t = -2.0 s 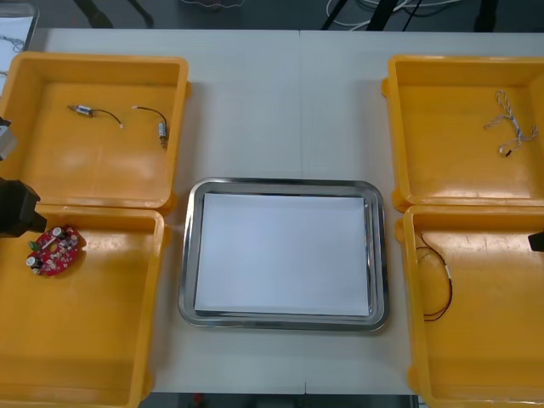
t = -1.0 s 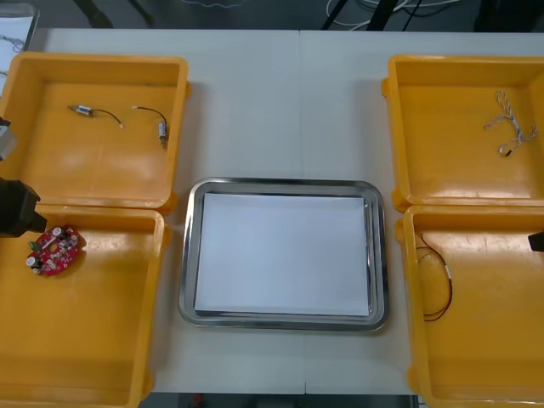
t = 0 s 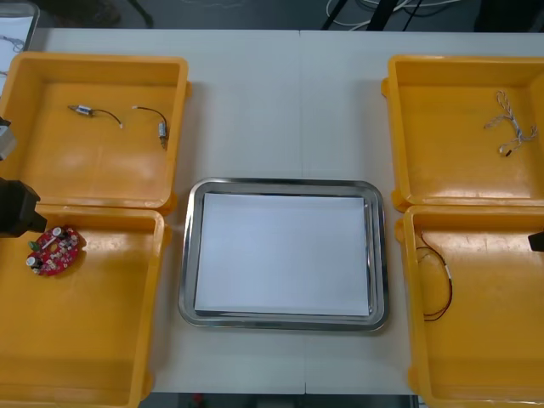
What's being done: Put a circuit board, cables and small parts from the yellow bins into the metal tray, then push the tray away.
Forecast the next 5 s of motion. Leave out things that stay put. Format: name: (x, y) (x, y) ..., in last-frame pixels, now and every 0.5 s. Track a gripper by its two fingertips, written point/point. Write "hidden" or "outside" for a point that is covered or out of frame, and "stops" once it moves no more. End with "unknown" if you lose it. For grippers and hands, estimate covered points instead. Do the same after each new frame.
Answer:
robot's left gripper: (41, 228)/(6, 228) (41, 228)/(6, 228) (41, 228)/(6, 228) (41, 228)/(6, 228) (41, 228)/(6, 228) (41, 228)/(6, 228) (41, 228)/(6, 228) (44, 234)/(10, 235) (45, 236)/(13, 234) (34, 243)/(5, 238) (31, 243)/(8, 231)
robot's right gripper: (531, 243)/outside (531, 243)/outside (531, 243)/outside (531, 243)/outside (531, 243)/outside (528, 243)/outside (523, 250)/outside (510, 254)/outside (478, 246)/(508, 245) (456, 253)/(483, 253) (449, 263)/(477, 262)

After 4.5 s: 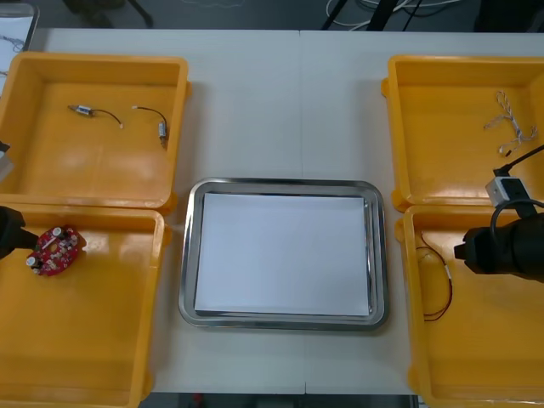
red, black and yellow wire harness: (440, 277) (440, 277) (440, 277) (440, 277) (440, 278) (440, 279) (460, 282) (504, 278) (527, 273) stops
robot's left gripper: (34, 243)/(5, 238) (31, 243)/(8, 231) (44, 256)/(22, 245) (49, 263)/(28, 252) (48, 268)/(26, 257) (45, 266)/(24, 256) (34, 262)/(34, 262) (34, 262)/(34, 262) (18, 258)/(18, 258) outside (6, 252)/outside
robot's right gripper: (456, 253)/(483, 253) (449, 263)/(477, 262) (442, 267)/(469, 265) (432, 267)/(458, 265) (432, 268)/(458, 266) (442, 270)/(443, 270) (465, 279)/(466, 279) (521, 274)/(522, 274) (539, 260)/(540, 260) (539, 260)/(540, 259) (538, 250)/(539, 249)

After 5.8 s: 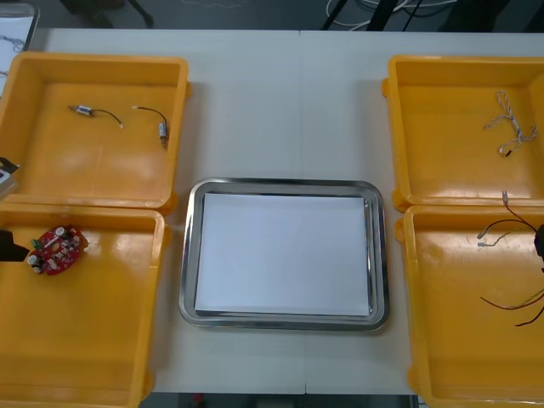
red round circuit board: (57, 250) (57, 250) (57, 250) (56, 251) (56, 251) (56, 251) (56, 251) (57, 254) (60, 259) (74, 266) (81, 288)
red, black and yellow wire harness: (524, 263) (515, 258) (497, 256) (473, 261) (447, 267) (440, 269) stops
robot's left gripper: (26, 254)/(3, 242) (38, 260)/(15, 248) (40, 262)/(17, 251) (45, 273)/(23, 262) (43, 273)/(22, 262) (42, 268)/(20, 257) (43, 266)/(22, 255) (44, 266)/(36, 262) (44, 266)/(36, 261) (58, 271)/(51, 266) (67, 300)/(60, 294)
robot's right gripper: (538, 247)/(539, 247) (530, 243)/(531, 243) (500, 236)/(500, 235) (470, 239)/(471, 238) (440, 241)/(440, 241) (430, 243)/(430, 242) stops

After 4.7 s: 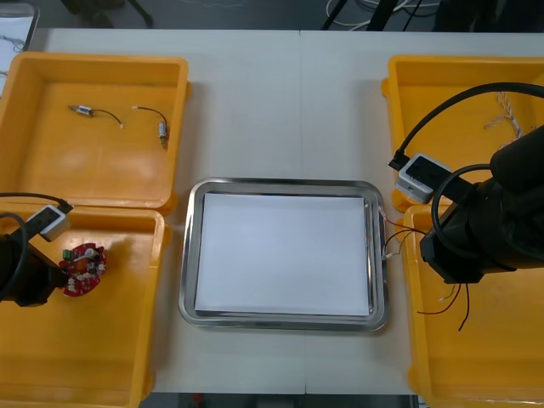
red round circuit board: (82, 269) (81, 300) (78, 300) (75, 299) stops
robot's left gripper: (65, 279)/(58, 274) (64, 309)/(57, 304) (58, 313)/(51, 307) (60, 319)/(41, 303) (50, 320)/(30, 304) (23, 293)/outside (20, 274)/outside (43, 274)/(13, 283) (31, 280)/outside (48, 279)/(19, 294) (59, 283)/(31, 296)

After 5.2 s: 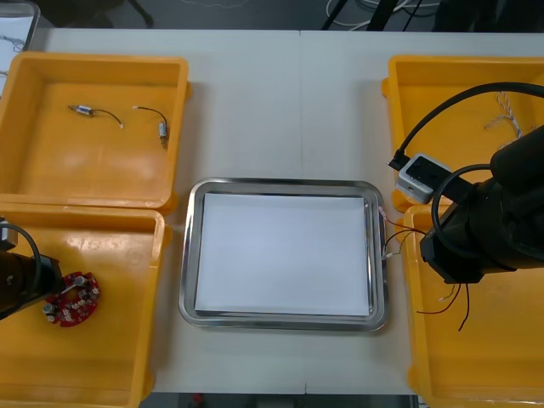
red round circuit board: (72, 299) (66, 308) (65, 305) (78, 296) (112, 281) (149, 270) (202, 277) (229, 284) (232, 286) (234, 285) (236, 285)
robot's left gripper: (61, 284)/(33, 297) (50, 290)/(47, 292) (51, 290)/(48, 291) (45, 277)/(42, 279) (76, 244)/(73, 245) (144, 240)/(141, 240) (205, 248)/(202, 247) (234, 256)/(232, 255) (233, 260)/(230, 259) (238, 261)/(225, 257) (245, 263)/(219, 256)

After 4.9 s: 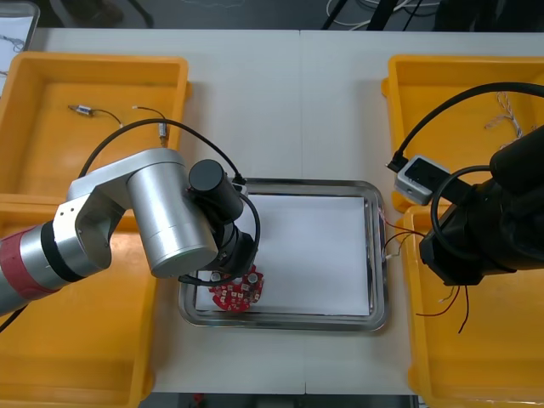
red, black and yellow wire harness: (438, 270) (418, 274) (375, 273) (367, 269) (345, 267) (337, 274) stops
robot's left gripper: (245, 263)/(219, 256) (236, 246)/(208, 241) (196, 201)/(166, 200) (154, 158)/(122, 162) (131, 142)/(99, 150) (132, 129)/(103, 135) (129, 113)/(102, 116) (126, 107)/(100, 112) (146, 106)/(122, 112) (149, 107)/(126, 113) (151, 105)/(128, 111)
robot's right gripper: (431, 245)/(431, 244) (410, 251)/(410, 251) (362, 253)/(362, 252) (351, 254)/(351, 253) (326, 254)/(326, 254) (327, 258)/(327, 257) (329, 262)/(331, 249) (329, 266)/(335, 238) (339, 239)/(348, 210) (374, 178)/(390, 152) (437, 127)/(463, 111)

